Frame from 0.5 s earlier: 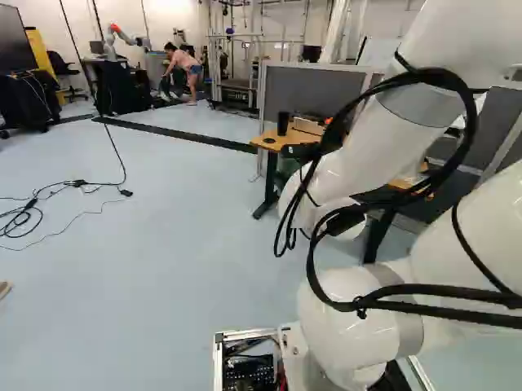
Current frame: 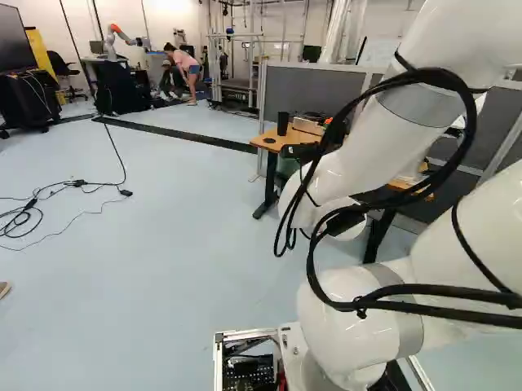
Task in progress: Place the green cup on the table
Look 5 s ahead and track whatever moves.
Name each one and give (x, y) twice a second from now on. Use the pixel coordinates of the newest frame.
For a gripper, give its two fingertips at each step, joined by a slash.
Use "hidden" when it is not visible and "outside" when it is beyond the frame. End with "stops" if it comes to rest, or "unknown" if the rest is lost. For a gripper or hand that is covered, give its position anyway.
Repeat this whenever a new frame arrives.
dark green cup: (291, 169) (291, 168) (291, 166) (288, 157) hidden hidden hidden hidden hidden hidden hidden
robot gripper: (280, 173)/(305, 172) (279, 173)/(305, 172) (279, 173)/(305, 171) (278, 165)/(302, 163) (280, 156)/(303, 155) (285, 149)/(307, 150) (290, 145)/(311, 147) (296, 145)/(316, 148) (302, 149)/(321, 152) (305, 153)/(323, 158) (306, 156)/(325, 163)

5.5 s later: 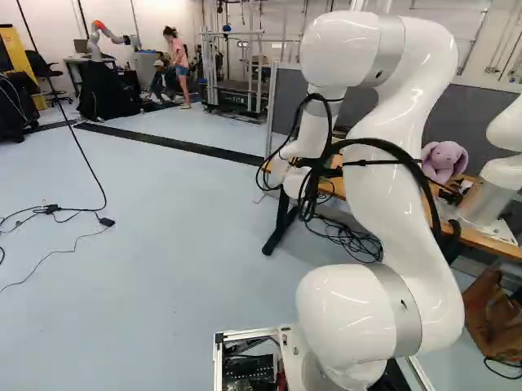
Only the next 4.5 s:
robot gripper: (303, 155)/(329, 165) (303, 155)/(329, 165) (302, 156)/(329, 166) (300, 158)/(328, 167) (299, 160)/(328, 168) (297, 163)/(328, 170) (296, 167)/(328, 173) (294, 171)/(327, 175) (293, 174)/(327, 177) (292, 176)/(326, 178)

